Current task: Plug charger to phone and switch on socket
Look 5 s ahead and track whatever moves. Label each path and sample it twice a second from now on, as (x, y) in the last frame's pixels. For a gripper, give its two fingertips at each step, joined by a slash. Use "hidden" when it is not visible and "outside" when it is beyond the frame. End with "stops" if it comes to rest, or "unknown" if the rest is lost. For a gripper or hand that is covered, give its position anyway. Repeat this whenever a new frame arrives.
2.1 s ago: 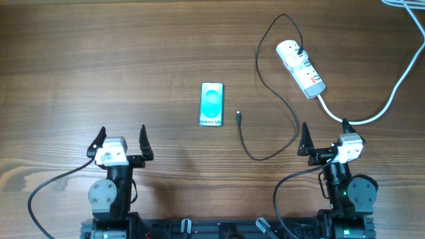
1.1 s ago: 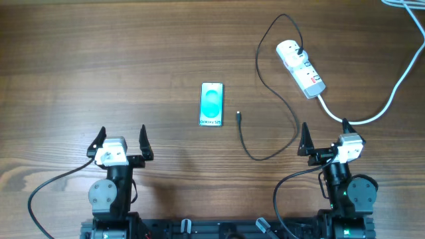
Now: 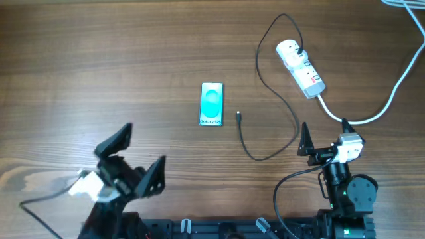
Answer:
robot's left gripper: (132, 121)/(163, 148) (137, 65)/(163, 63) (186, 94)/(219, 85) (189, 86)/(220, 81) (195, 92)/(226, 90) (194, 94)/(225, 94) (195, 99)/(224, 99) (196, 103)/(225, 103) stops

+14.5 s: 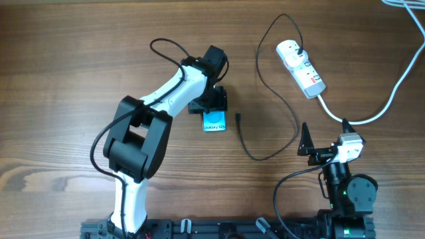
robot's left gripper: (201, 112)/(222, 110) (200, 109)/(227, 106) (195, 110)/(224, 108) (193, 112)/(220, 110) (198, 113)/(218, 110) (198, 115)/(218, 112) (197, 116)/(220, 113) (199, 118)/(219, 115) (200, 113)/(220, 109) (197, 118)/(225, 114) (200, 118)/(218, 115)

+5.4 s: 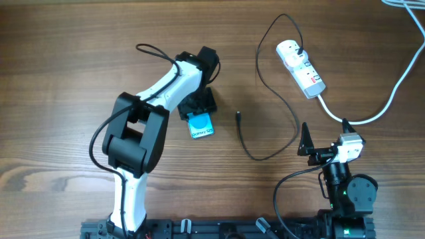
phone with turquoise screen: (198, 116) (197, 118) (203, 112) (218, 90) (214, 85) hidden hidden hidden hidden hidden hidden
robot's left gripper: (189, 119)/(207, 115) (189, 122)/(206, 114) (200, 118)/(214, 105) (216, 99)/(222, 80) (212, 90)/(213, 69) (212, 90)/(213, 69) (211, 89)/(213, 67) (211, 90)/(213, 68) (211, 90)/(213, 68) (210, 90)/(212, 68) (210, 87)/(211, 62)
robot's right gripper: (305, 123)/(342, 119) (305, 123)/(342, 119) (305, 123)/(342, 119) (305, 123)/(342, 119) (292, 133)/(315, 119) (283, 113)/(312, 114) (207, 87)/(241, 83) (207, 82)/(228, 81) (210, 80)/(221, 80) (214, 81)/(215, 81) (220, 75)/(221, 76)

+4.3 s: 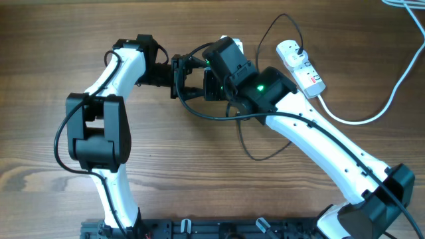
phone with turquoise screen: hidden hidden hidden (207, 74) (204, 72) (201, 71) (160, 83) (127, 95) (126, 96) (126, 96) (139, 73)
robot's left gripper: (211, 90)/(213, 68) (210, 89)/(211, 65) (211, 81)/(211, 64) (211, 78)/(211, 65) (211, 76)/(211, 68) (210, 71)/(210, 70) (191, 72)/(192, 71) (123, 90)/(124, 89) (123, 90)/(123, 90) (123, 90)/(123, 90) (126, 84)/(127, 83)
robot's right gripper: (211, 81)/(217, 81) (215, 79)/(216, 80) (218, 72)/(219, 73) (216, 69)/(216, 70) (211, 73)/(212, 74) (197, 52)/(210, 87) (275, 60)/(305, 81) (227, 122)/(251, 121) (235, 126)/(243, 125) (238, 125)/(242, 125) (238, 125)/(238, 125)

